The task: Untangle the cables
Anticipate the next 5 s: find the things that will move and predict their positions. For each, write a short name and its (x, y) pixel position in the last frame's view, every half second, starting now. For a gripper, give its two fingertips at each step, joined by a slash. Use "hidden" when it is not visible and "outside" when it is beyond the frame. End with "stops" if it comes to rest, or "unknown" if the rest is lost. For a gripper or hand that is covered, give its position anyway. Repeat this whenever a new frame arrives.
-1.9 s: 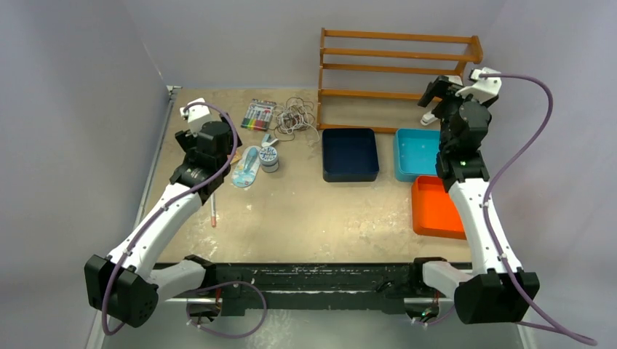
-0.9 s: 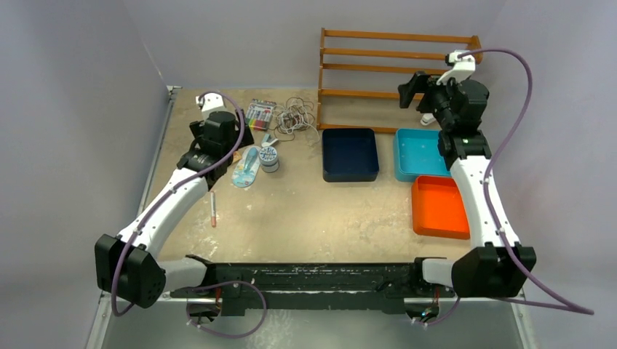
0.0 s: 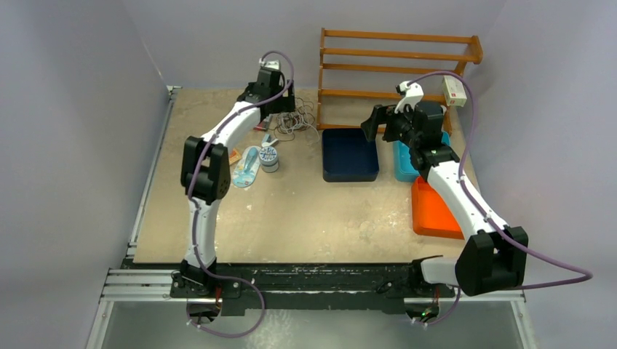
thick white cable: (299, 121) (299, 121) (299, 121) (299, 120) (285, 95) (271, 116) (273, 141) (280, 167) (287, 193) stops
thin white cable: (293, 119) (293, 119) (293, 119) (293, 118) (282, 95) (268, 114) (270, 138) (276, 164) (282, 190) stops
black cable: (292, 119) (292, 119) (292, 119) (292, 119) (281, 98) (267, 118) (268, 142) (274, 167) (279, 192) stops
brown cable: (295, 114) (295, 114) (295, 116) (296, 114) (284, 95) (270, 110) (272, 133) (278, 159) (284, 184) stops
robot's left gripper: (265, 107)/(291, 106) (273, 109)/(298, 110) (280, 119)/(300, 120) (292, 116)/(294, 116) (282, 87)/(283, 87) (267, 106)/(269, 106) (289, 164)/(291, 164) (284, 176)/(289, 177) (263, 173)/(282, 173) (249, 164)/(266, 161) (251, 164)/(267, 161)
robot's right gripper: (363, 124)/(388, 120) (361, 127)/(386, 123) (360, 130)/(384, 126) (360, 130)/(384, 127) (362, 122)/(387, 119) (363, 116)/(387, 113) (366, 116)/(390, 114) (369, 120)/(394, 119) (357, 134)/(381, 126) (307, 177)/(321, 161) (299, 199)/(309, 184)

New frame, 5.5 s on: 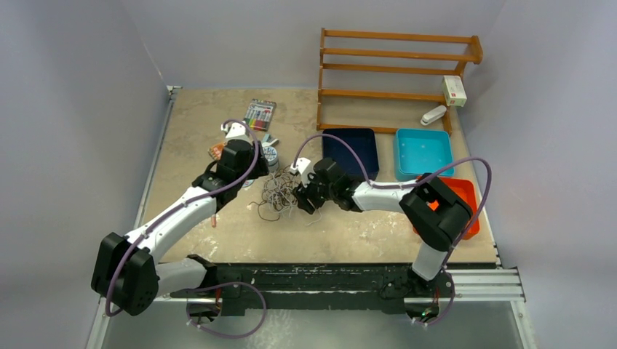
thick white cable: (288, 197) (288, 195) (288, 191) (289, 183) (291, 177) (292, 170) (292, 168) (291, 169) (294, 168) (301, 157) (321, 132)
thin white cable: (281, 193) (281, 193) (282, 191) (285, 188) (290, 187) (295, 186) stops
black cable: (279, 195) (279, 195) (279, 195) (282, 193) (287, 193) (292, 192) stops
brown cable: (282, 187) (282, 188) (284, 186) (287, 184) (292, 183) (298, 182) (300, 183) (301, 184) stops
robot's left gripper: (251, 164)/(266, 162) (252, 163)/(267, 161) (253, 159)/(268, 156) (256, 151)/(271, 148) (256, 157)/(270, 155) (261, 161)/(274, 161) (277, 169)/(292, 177) (291, 166)/(303, 174) (301, 175)/(305, 178) stops
robot's right gripper: (298, 206)/(306, 193) (304, 200)/(305, 199) (304, 182)/(304, 182) (302, 161)/(302, 161) (296, 140)/(296, 140) (291, 118)/(291, 118) (281, 119)/(281, 119) (277, 125)/(277, 125) (285, 121)/(285, 121) (303, 107)/(303, 107) (328, 76)/(328, 76)

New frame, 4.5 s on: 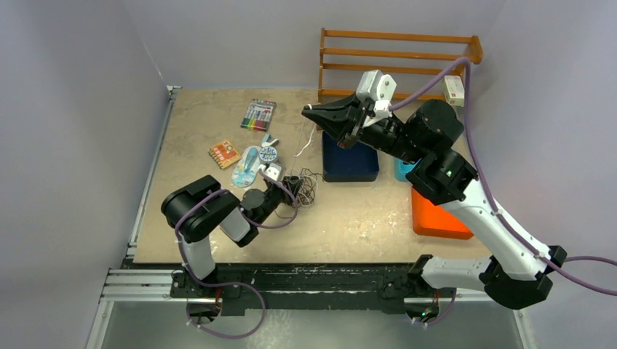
thick white cable: (301, 157) (321, 132) (341, 106) (420, 87) (382, 96) (368, 92) (364, 111) (368, 105) (354, 100) (335, 114) (338, 134)
robot's left gripper: (299, 176)/(303, 179) (297, 177)/(302, 180) (294, 181)/(299, 184) (291, 186)/(296, 189) (276, 172)/(293, 175) (262, 168)/(285, 164) (256, 172)/(280, 168) stops
robot's right gripper: (303, 108)/(303, 108) (327, 77)/(327, 77) (368, 38)/(368, 38) outside (387, 26)/(387, 26) (365, 36)/(365, 36) (354, 59)/(354, 59) (355, 45)/(355, 45) (360, 25)/(360, 25) (347, 63)/(347, 63) (352, 95)/(352, 95)

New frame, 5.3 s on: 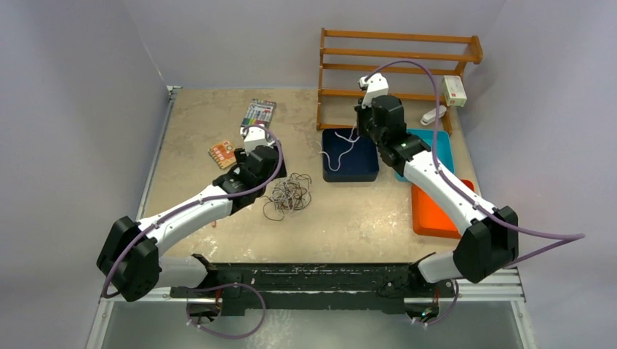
robot's left gripper: (256, 164)/(280, 161) (257, 160)/(282, 158) (259, 161)/(283, 159) (269, 161)/(292, 160) (270, 162)/(293, 162) (270, 162)/(292, 161) (270, 162)/(292, 161) (269, 162)/(291, 161) (269, 162)/(291, 161) (266, 162)/(290, 161) (268, 170)/(287, 170)
robot's right gripper: (360, 115)/(360, 115) (347, 136)/(347, 136) (340, 142)/(351, 139) (333, 140)/(343, 133) (329, 165)/(337, 156) (327, 168)/(334, 160) (328, 165)/(330, 163) (332, 143)/(332, 143) (344, 144)/(344, 144) (339, 150)/(345, 147) (324, 145)/(331, 140)

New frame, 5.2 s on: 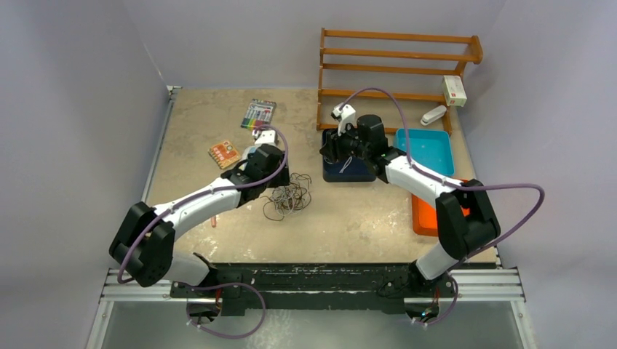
thin white cable: (287, 196) (287, 195) (287, 194) (286, 191) (283, 186) (281, 180) (279, 173) (275, 162) (269, 149) (264, 138) (263, 135)
robot's left gripper: (269, 175)/(287, 174) (255, 177)/(268, 173) (265, 185)/(276, 180) (271, 185)/(272, 184) (269, 153)/(270, 153) (271, 139)/(272, 139) (270, 121)/(271, 121) (258, 71)/(260, 71) (228, 41)/(229, 40) (188, 5)/(190, 4) (199, 8)/(201, 7)
robot's right gripper: (321, 150)/(328, 145) (319, 150)/(326, 146) (318, 152)/(324, 148) (316, 155)/(322, 151) (317, 148)/(325, 140) (285, 166)/(290, 153) (267, 158)/(272, 147) (262, 176)/(264, 169) (272, 197)/(274, 192) (277, 204)/(279, 198) (279, 197)/(283, 185)

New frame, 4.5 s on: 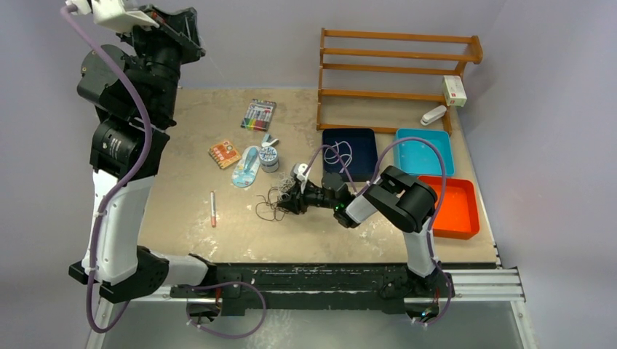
thin white cable: (264, 138) (263, 136) (262, 133) (264, 130) (266, 127) (273, 123) (280, 118) (287, 114) stops
black cable: (281, 201) (281, 202) (281, 202) (282, 196) (283, 186) (287, 189) (292, 193) (296, 197) stops
brown cable: (286, 197) (287, 198) (287, 199) (287, 188) (286, 173) (288, 164) (290, 156) (292, 148) (291, 149) (290, 150) (285, 151)
robot's left gripper: (190, 7)/(192, 7) (196, 6)/(198, 6) (207, 18)/(208, 18) (200, 25)/(202, 25) (213, 91)/(215, 91) (236, 116)/(238, 115) (238, 129)/(250, 125) (250, 150)/(265, 147) (261, 150)/(274, 151) (279, 147)/(291, 149) (282, 150)/(283, 150)
robot's right gripper: (277, 204)/(279, 198) (279, 199)/(283, 187) (275, 184)/(281, 169) (272, 178)/(273, 177) (271, 119)/(271, 119) (275, 102)/(275, 102) (277, 100)/(277, 100) (283, 90)/(283, 90) (284, 89)/(284, 89) (279, 94)/(279, 94) (276, 95)/(276, 95)

